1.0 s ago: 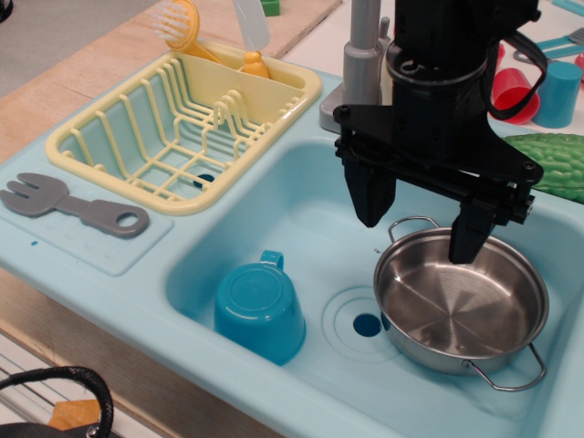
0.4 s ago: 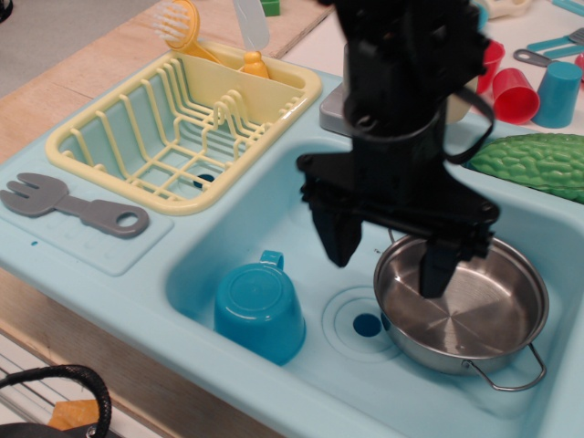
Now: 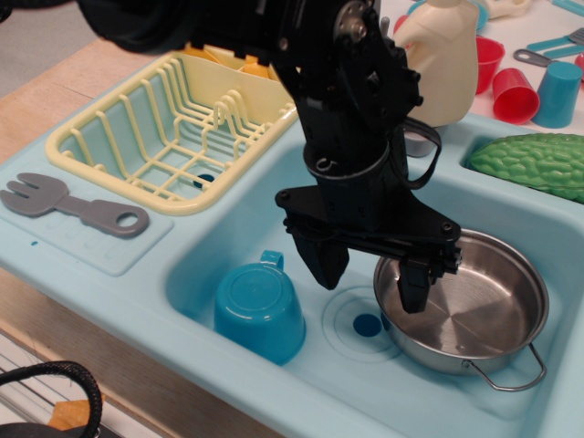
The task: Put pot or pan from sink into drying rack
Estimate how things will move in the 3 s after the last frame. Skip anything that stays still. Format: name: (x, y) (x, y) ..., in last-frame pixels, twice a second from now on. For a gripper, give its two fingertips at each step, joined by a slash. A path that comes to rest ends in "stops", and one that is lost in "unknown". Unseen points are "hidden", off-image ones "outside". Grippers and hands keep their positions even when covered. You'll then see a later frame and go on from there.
steel pot with two handles: (461, 302) (459, 305) (449, 318) (363, 259) (255, 193) (186, 125) (160, 98)
black robot gripper: (329, 287)/(413, 311) (347, 298)/(408, 316) (361, 310)/(378, 315) (271, 258)/(289, 261) (167, 201)/(185, 203) (114, 135)/(131, 137) (100, 105)/(117, 107)

